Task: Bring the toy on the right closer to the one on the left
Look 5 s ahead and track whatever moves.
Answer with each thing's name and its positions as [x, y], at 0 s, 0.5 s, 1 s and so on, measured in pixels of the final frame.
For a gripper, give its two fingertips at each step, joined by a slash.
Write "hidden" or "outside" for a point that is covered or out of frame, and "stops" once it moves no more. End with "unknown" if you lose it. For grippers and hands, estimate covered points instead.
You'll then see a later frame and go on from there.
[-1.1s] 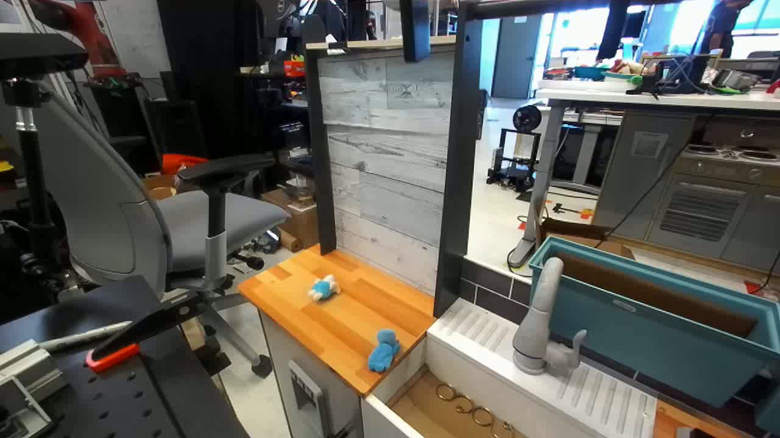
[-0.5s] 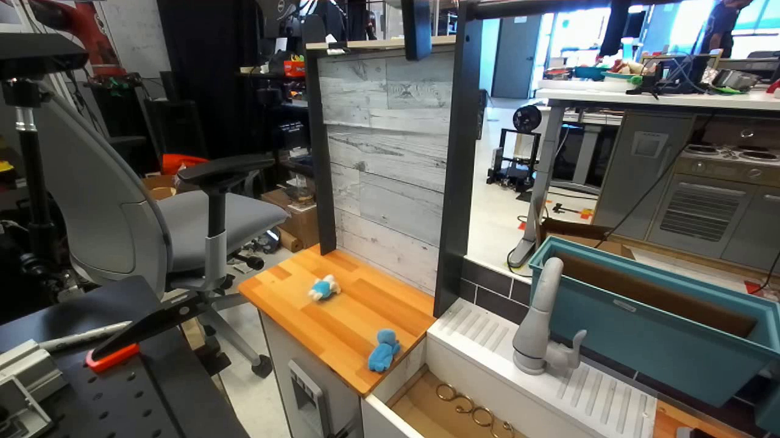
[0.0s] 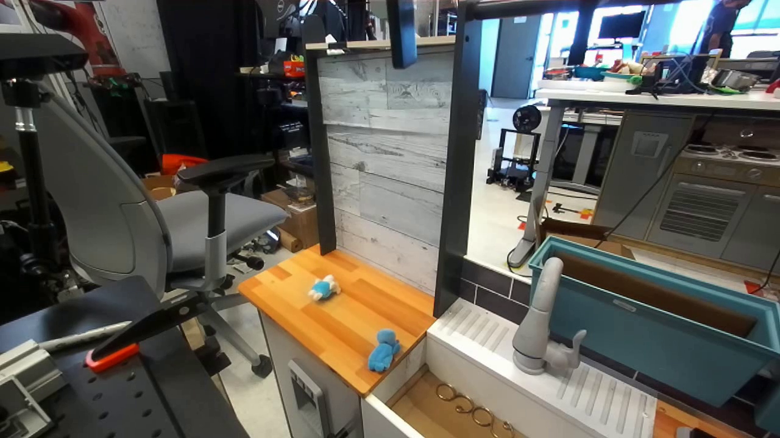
blue plush toy: [384, 350] [384, 350] [384, 350] [384, 350] [384, 350] [384, 350] [384, 350] [384, 350] [381, 322] [377, 293] [372, 292]
gripper: [573, 61]/[413, 66] [478, 134]/[382, 128] [421, 207]/[358, 195] [407, 276]/[353, 258] [406, 318]/[356, 296] [411, 348]/[362, 324] [412, 358]/[363, 337] [406, 361]/[373, 351] [385, 329]/[376, 327] [390, 280]/[383, 280] [379, 295]/[372, 294]

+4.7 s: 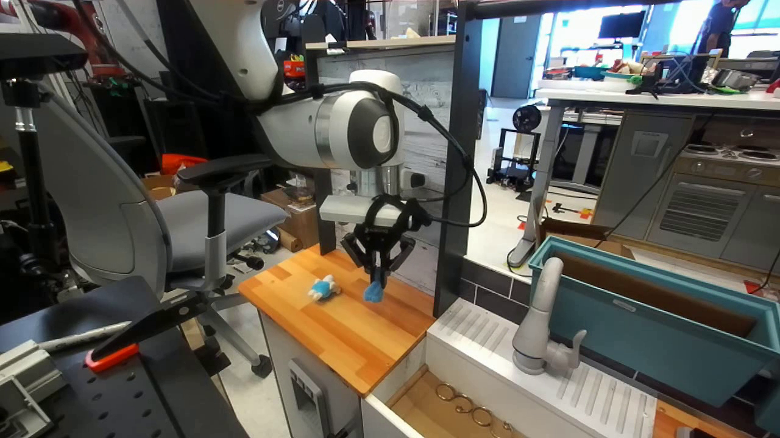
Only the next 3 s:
blue plush toy: [375, 286] [369, 297] [365, 304] stops
gripper: [383, 287]/[376, 286] [376, 298]/[369, 298] [373, 305]/[366, 304] [373, 287]/[344, 285] [360, 256]/[318, 254] [346, 241]/[301, 239] [336, 241]/[289, 237]

